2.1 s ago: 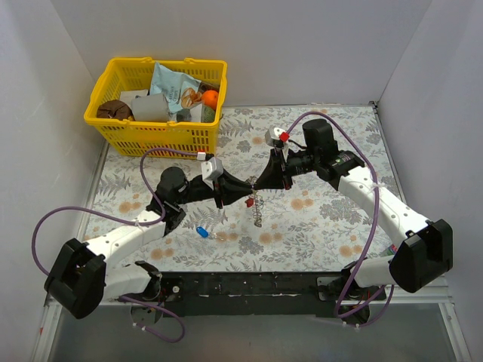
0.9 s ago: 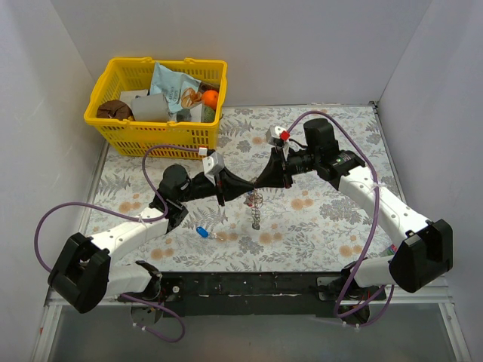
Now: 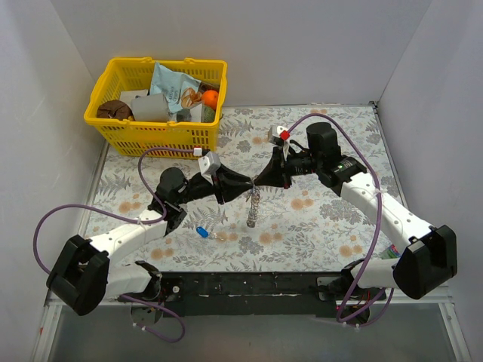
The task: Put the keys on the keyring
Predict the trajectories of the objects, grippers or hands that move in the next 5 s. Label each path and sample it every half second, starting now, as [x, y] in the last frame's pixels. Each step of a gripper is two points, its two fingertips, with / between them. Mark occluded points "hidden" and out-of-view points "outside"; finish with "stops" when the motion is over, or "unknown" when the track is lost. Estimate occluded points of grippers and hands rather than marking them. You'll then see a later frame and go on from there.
metal keyring disc with small rings: [254, 204] [255, 202] [254, 199] [253, 202] [249, 208] [248, 212] [247, 217] [251, 216] [249, 214] stops
robot's left gripper: [251, 179]/[253, 185] [251, 176]/[254, 183] [254, 178]/[255, 180] [253, 180]/[253, 181] [247, 184]/[248, 186] [245, 195]/[245, 197] [243, 201]/[244, 203] [248, 196]/[248, 197] [249, 190]/[249, 191] [250, 190]/[250, 192] [248, 187]/[249, 193]
robot's right gripper: [254, 181]/[254, 181] [254, 181]/[254, 181] [255, 182]/[255, 182] [255, 190]/[257, 172] [260, 181]/[268, 157] [260, 182]/[267, 158] [260, 185]/[265, 160] [258, 192]/[256, 173] [251, 195]/[251, 183] [250, 191]/[250, 190] [250, 188]/[250, 188]

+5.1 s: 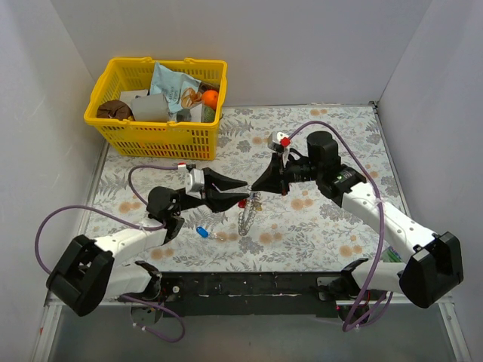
metal keyring disc with small rings: [249, 213] [264, 213] [262, 216] [260, 219] [259, 219] [259, 220] [259, 210] [230, 177] [203, 165] [190, 151] [190, 145]
robot's left gripper: [247, 183]/[249, 193] [254, 177]/[255, 191] [259, 191]/[258, 201] [263, 196]/[262, 201] [263, 200]/[262, 201] [260, 204]/[260, 206] [257, 187]/[258, 188] [222, 155]/[223, 157] [188, 148]/[189, 149] [173, 134]/[174, 135] [170, 123]/[172, 124]
robot's right gripper: [251, 187]/[251, 187] [261, 196]/[261, 196] [262, 199]/[262, 199] [262, 199]/[262, 199] [262, 201]/[262, 201] [260, 198]/[266, 175] [260, 198]/[265, 175] [257, 201]/[262, 179] [240, 218]/[243, 200] [221, 232]/[223, 216] [205, 241]/[208, 228]

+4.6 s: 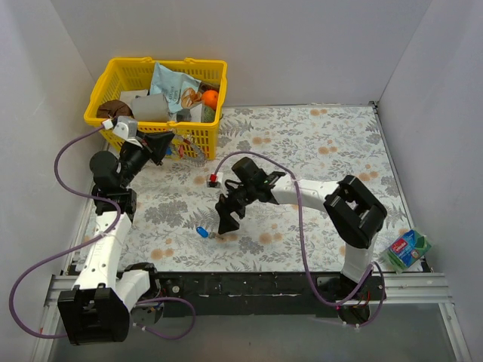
metal keyring disc with small rings: [189, 149] [190, 144] [186, 145] [186, 149] [190, 149] [193, 150] [195, 154] [210, 170] [232, 193] [233, 210] [235, 220]
key with blue tag: [208, 234] [208, 234] [208, 234] [209, 236] [210, 236] [221, 230] [243, 206] [248, 188] [247, 184] [250, 189] [252, 199]
robot's left gripper: [172, 132]/[173, 132] [171, 123]/[172, 124] [172, 123]/[173, 124] [174, 125]/[175, 126] [175, 127]/[177, 128] [177, 128]/[179, 129] [179, 129]/[180, 130] [198, 147]/[199, 148] [230, 172]/[231, 174] [231, 195]/[231, 196] [235, 198]/[235, 199]
robot's right gripper: [218, 232]/[221, 217] [204, 242]/[206, 228] [204, 241]/[206, 231] [208, 237]/[208, 235] [209, 236]/[209, 236] [223, 229]/[223, 229] [241, 202]/[241, 202] [246, 183]/[246, 183] [248, 176]/[248, 176] [252, 187]/[252, 187] [253, 192]/[253, 192]

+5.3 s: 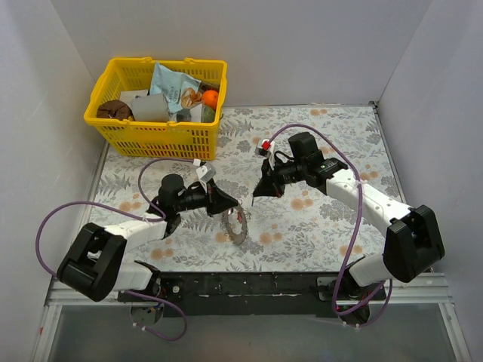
key with blue tag: [253, 200] [252, 206] [252, 213] [250, 217] [248, 217] stops
robot's left gripper: [238, 202]/[238, 203] [242, 210]/[243, 212] [242, 212]/[243, 213] [242, 210]/[242, 212] [242, 212]/[243, 213] stops
robot's right gripper: [253, 193]/[253, 193] [253, 197]/[253, 197] [251, 209]/[251, 209] [249, 213]/[249, 213] stops

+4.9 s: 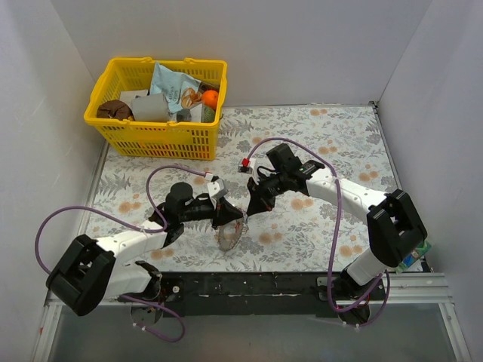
metal keyring disc with small rings: [231, 232] [231, 232] [235, 231] [244, 230] [248, 230] [247, 230] [246, 230] [247, 231] [247, 231] [248, 228] [250, 229]
key with blue tag: [246, 219] [246, 219] [247, 219] [249, 221] [251, 224] [251, 225] [251, 225] [251, 225] [251, 225] [254, 221] [260, 221]
robot's left gripper: [243, 214]/[243, 216] [242, 215]/[243, 216] [244, 215]/[244, 217] [245, 214]/[245, 215] [246, 214]/[246, 215] [246, 213]/[247, 215] [246, 214]/[247, 215] [247, 213]/[247, 215] [246, 214]/[247, 216] [245, 203]/[248, 216] [246, 199]/[250, 215]
robot's right gripper: [246, 213]/[246, 213] [245, 214]/[245, 214] [247, 216]/[249, 201] [252, 215]/[255, 193] [254, 221]/[253, 198] [251, 218]/[250, 203] [249, 214]/[249, 211] [249, 216]/[248, 212] [248, 215]/[248, 215] [251, 210]/[251, 210] [258, 210]/[258, 210]

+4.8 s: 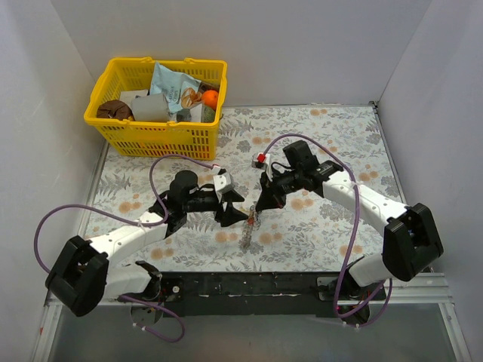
key with blue tag: [257, 219] [264, 224] [269, 229] [269, 230] stops
robot's left gripper: [245, 200]/[249, 217] [251, 201]/[254, 215] [257, 208]/[257, 221] [266, 217]/[266, 226] [266, 220]/[266, 226] [266, 220]/[266, 225] [267, 223]/[266, 224] stops
robot's right gripper: [255, 209]/[255, 209] [262, 213]/[262, 213] [269, 224]/[269, 224] [268, 224]/[268, 224] [267, 225]/[267, 225] [267, 224]/[267, 224] [267, 224]/[267, 224] [262, 218]/[266, 206] [264, 213]/[269, 199] [264, 223]/[266, 209] [263, 222]/[267, 208]

